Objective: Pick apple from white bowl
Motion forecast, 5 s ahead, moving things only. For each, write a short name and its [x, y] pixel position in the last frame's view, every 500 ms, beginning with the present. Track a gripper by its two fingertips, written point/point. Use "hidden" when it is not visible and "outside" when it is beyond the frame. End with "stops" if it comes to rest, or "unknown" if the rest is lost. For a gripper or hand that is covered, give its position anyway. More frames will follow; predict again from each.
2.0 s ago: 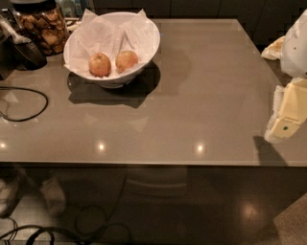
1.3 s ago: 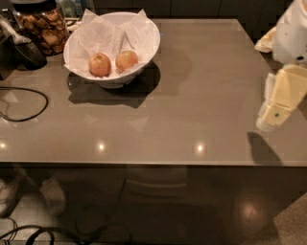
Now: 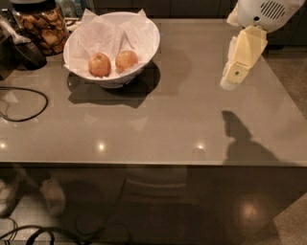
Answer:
beige robot gripper: [227, 86]/[233, 59] [209, 71]/[214, 45] [191, 55]/[196, 31] [173, 43]/[178, 20] [158, 39]/[162, 18] [142, 36]/[145, 15] [134, 35]/[135, 17] [132, 34]/[132, 24] [132, 37]/[131, 31] [132, 43]/[131, 36] [129, 47]/[128, 42]

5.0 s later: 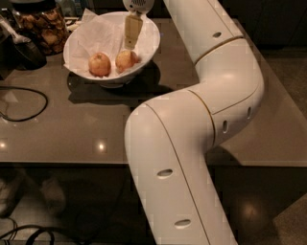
beige robot gripper: [129, 47]/[128, 42] [127, 51]/[125, 45] [126, 54]/[125, 48] [126, 56]/[124, 49] [126, 59]/[124, 51] [125, 63]/[124, 53] [125, 66]/[124, 55] [126, 68]/[125, 56] [128, 71]/[126, 57] stops

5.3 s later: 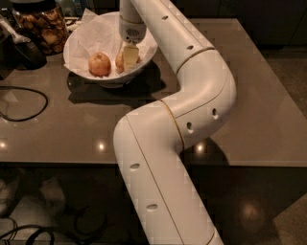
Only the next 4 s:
yellow-red apple: [127, 61] [127, 61] [127, 61] [126, 62] [126, 63] [126, 63] [125, 60] [124, 48] [123, 36]
beige robot gripper: [130, 72]/[128, 58] [129, 73]/[127, 58] [129, 73]/[127, 58] [129, 72]/[127, 60] [128, 71]/[127, 60] [128, 71]/[127, 60] [126, 69]/[125, 58] [125, 59]/[124, 47] [124, 48]/[123, 37]

